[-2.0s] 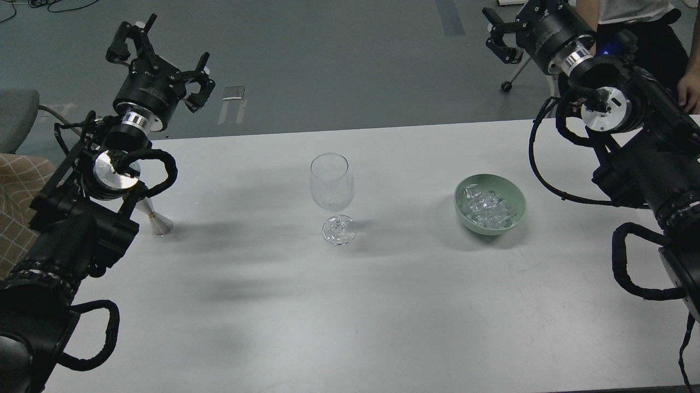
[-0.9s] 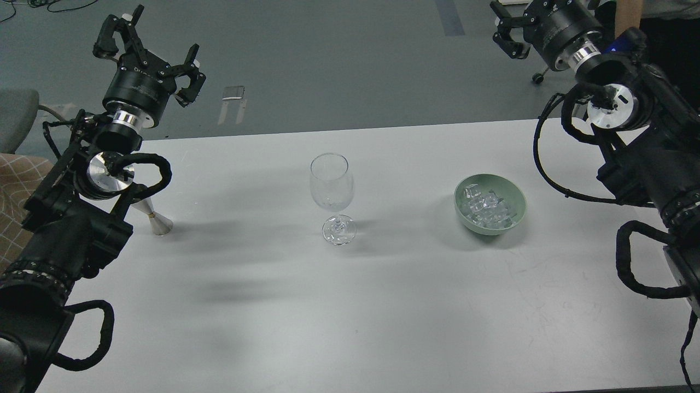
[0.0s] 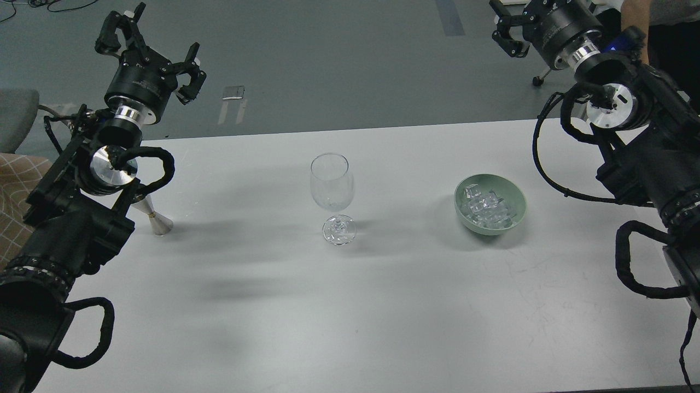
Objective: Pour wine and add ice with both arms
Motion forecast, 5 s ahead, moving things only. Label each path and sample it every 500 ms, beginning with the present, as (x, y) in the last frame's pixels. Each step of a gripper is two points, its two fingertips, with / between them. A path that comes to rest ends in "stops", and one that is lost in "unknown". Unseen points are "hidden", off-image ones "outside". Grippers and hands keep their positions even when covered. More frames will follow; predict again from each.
steel jigger: (148, 210) (148, 210) (148, 210) (148, 210) (148, 210) (148, 210) (148, 210) (143, 203) (134, 185) (120, 138) (135, 94)
robot's left gripper: (141, 8)/(192, 43) (127, 25)/(181, 63) (69, 111)/(134, 138) (64, 212)/(116, 215) (130, 235)/(164, 236) (133, 221)/(166, 223) (134, 207)/(165, 208) (135, 195)/(151, 196) (139, 189)/(139, 189) (124, 145)/(124, 145) (144, 84)/(144, 84)
robot's right gripper: outside/(495, 0) outside/(494, 2) outside/(497, 6) outside/(502, 13) outside/(522, 6) outside/(526, 5) outside/(536, 4) outside/(537, 5) outside outside outside

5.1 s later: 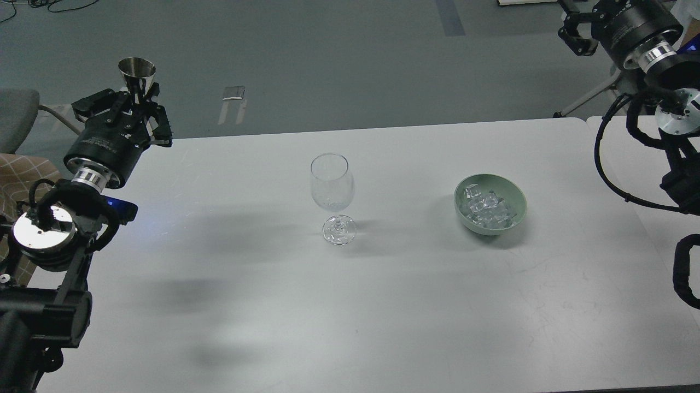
steel jigger: (138, 87) (231, 92) (282, 103) (283, 115) (286, 126) (289, 136) (293, 142) (300, 142) (293, 137) (284, 127) (225, 130)
robot's left gripper: (153, 82)/(153, 82) (250, 87)/(250, 87) (291, 98)/(291, 98) (303, 111)/(303, 111) (302, 118)/(302, 118) (298, 126)/(298, 126) (299, 130)/(299, 130) (305, 128)/(305, 128) (301, 127)/(301, 127) (289, 106)/(289, 106) (256, 84)/(256, 84)
robot's right gripper: outside outside/(566, 7) outside/(570, 6) outside/(570, 5) outside/(572, 3) outside/(572, 1) outside outside outside outside outside

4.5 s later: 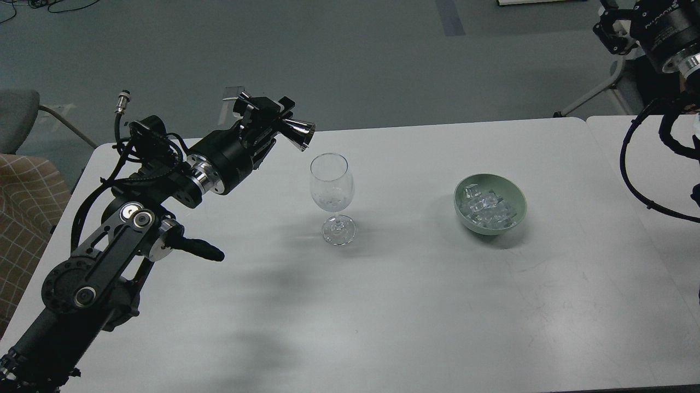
steel jigger: (283, 127) (219, 130) (155, 134) (131, 143) (132, 157) (136, 171) (143, 186) stops
robot's left gripper: (289, 106)/(289, 106) (244, 78)/(244, 78) (148, 108)/(148, 108) (135, 145)/(141, 145) (127, 155)/(144, 156) (118, 153)/(147, 156) (113, 148)/(150, 151) (77, 84)/(134, 93) outside/(131, 19) (97, 4)/(158, 34) (100, 9)/(161, 38)
robot's right gripper: outside outside outside/(606, 18) outside/(600, 22) outside/(600, 19) outside/(603, 15) outside/(606, 14) outside/(611, 10) outside (523, 2)/(548, 31) (494, 141)/(530, 142)

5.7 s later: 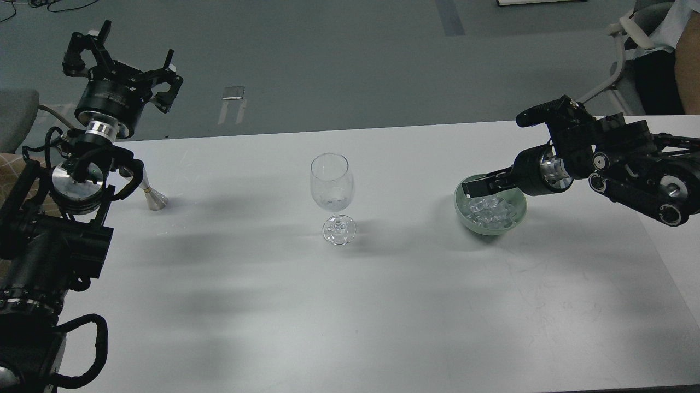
robot's left gripper: (108, 26)/(167, 51) (110, 27)/(168, 52) (122, 35)/(179, 59) (125, 38)/(181, 62) (123, 39)/(179, 62) (122, 39)/(178, 62) (124, 39)/(180, 62) (124, 46)/(180, 68) (125, 47)/(182, 68) (123, 41)/(180, 62) (122, 40)/(179, 61)
robot's right gripper: (467, 191)/(493, 183) (472, 199)/(502, 189) (475, 207)/(503, 197) (470, 211)/(495, 201) (474, 212)/(486, 207) (479, 204)/(490, 200) (484, 194)/(494, 189) (489, 212)/(499, 207) (489, 218)/(498, 213) (492, 215)/(502, 209) (488, 209)/(503, 201)

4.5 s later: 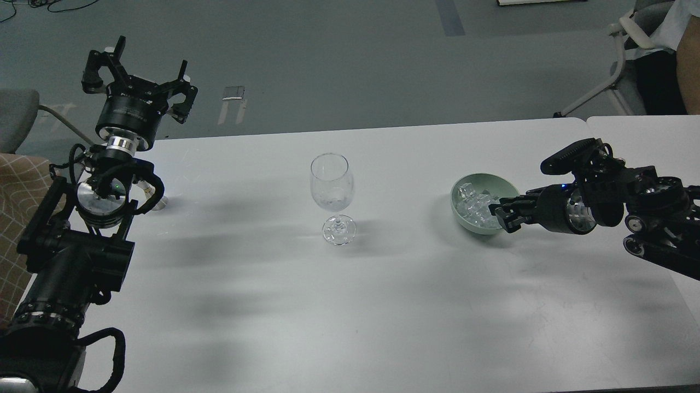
robot's left gripper: (123, 41)/(180, 62) (121, 40)/(179, 61) (117, 40)/(175, 61) (116, 47)/(174, 67) (109, 49)/(167, 68) (109, 50)/(167, 69) (105, 49)/(164, 68) stops
robot's right gripper: (492, 214)/(503, 208) (488, 209)/(503, 201) (490, 209)/(505, 201) (488, 215)/(503, 206) (490, 216)/(502, 210) (496, 216)/(498, 215) (498, 214)/(498, 214) (495, 210)/(495, 210) (489, 211)/(499, 206) (481, 216)/(504, 205) (481, 224)/(504, 212)

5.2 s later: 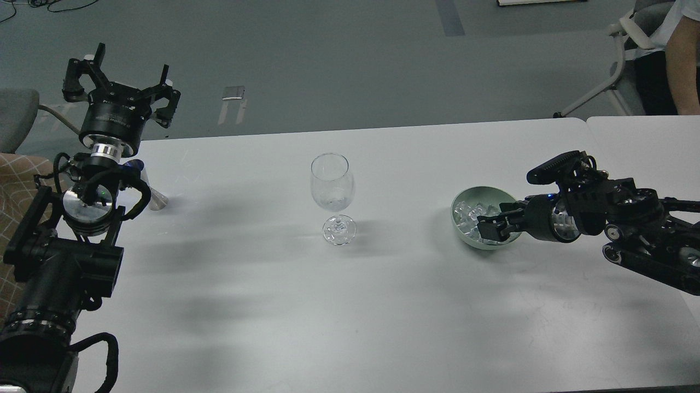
clear ice cube: (483, 213) (481, 214) (482, 216) (481, 216) (482, 214) (469, 170) (419, 138) (344, 132) (323, 140) (326, 144) (338, 189)
robot's left gripper: (103, 48)/(162, 67) (103, 49)/(162, 67) (103, 50)/(162, 68) (100, 49)/(159, 68) (102, 54)/(161, 72) (100, 53)/(159, 72) (99, 54)/(158, 72) (88, 53)/(148, 72) (83, 52)/(144, 71) stops
robot's right gripper: (480, 226)/(502, 215) (482, 227)/(495, 220) (480, 208)/(494, 201) (479, 225)/(491, 219) (481, 221)/(487, 218) (469, 188)/(474, 186) (416, 129)/(421, 127) (331, 138)/(336, 136) (323, 147)/(330, 144) (321, 155)/(333, 149) (318, 157)/(339, 146)

